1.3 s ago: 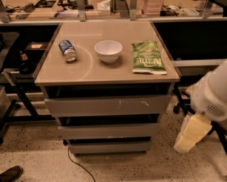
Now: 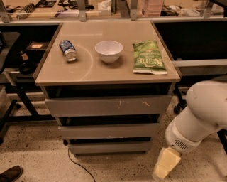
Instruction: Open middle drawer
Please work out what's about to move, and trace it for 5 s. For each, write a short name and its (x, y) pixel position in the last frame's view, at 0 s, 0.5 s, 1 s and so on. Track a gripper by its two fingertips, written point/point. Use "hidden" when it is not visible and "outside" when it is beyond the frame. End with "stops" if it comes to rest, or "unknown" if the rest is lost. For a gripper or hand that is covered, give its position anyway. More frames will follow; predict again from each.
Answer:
gripper: (157, 178)/(168, 126) (147, 179)/(157, 132) (138, 172)/(149, 131) (131, 163)/(142, 127) (128, 161)/(139, 127) (124, 158)/(137, 127) (123, 155)/(136, 127) (123, 152)/(136, 126) (121, 150)/(134, 126) (119, 147)/(132, 124) (119, 145)/(131, 124)

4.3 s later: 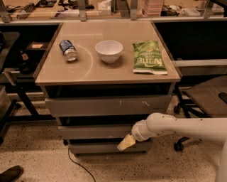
gray drawer: (109, 127) (109, 127) (109, 127) (109, 127) (109, 127) (109, 129) (109, 132) (109, 133) stops
gripper: (120, 148)/(133, 125) (119, 145)/(132, 124) (119, 145)/(131, 123) (118, 146)/(129, 124) (118, 150)/(127, 127) (118, 152)/(128, 130) (120, 158)/(130, 133) (122, 161)/(132, 136) (124, 165)/(135, 139) (123, 161)/(135, 135) (124, 158)/(136, 132)

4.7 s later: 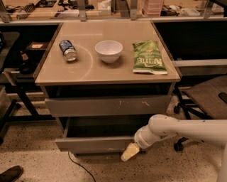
gray drawer: (109, 134) (109, 134) (109, 134) (109, 134) (110, 134) (110, 138) stops
gripper: (123, 159)/(135, 134) (124, 157)/(136, 132) (123, 157)/(135, 132) (121, 159)/(133, 135) (119, 160)/(130, 137) (125, 168)/(136, 144) (129, 174)/(142, 146) (131, 174)/(144, 145) (127, 163)/(141, 137) (124, 162)/(138, 138) (125, 165)/(138, 142)

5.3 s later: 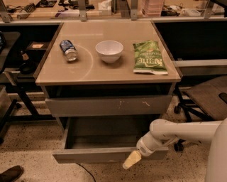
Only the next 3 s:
gray drawer: (110, 140) (110, 141) (110, 144) stops
gripper: (125, 167)/(138, 145) (128, 171)/(140, 148) (133, 181)/(148, 154) (133, 180)/(147, 153) (133, 178)/(147, 150) (132, 176)/(147, 149) (132, 177)/(145, 150)

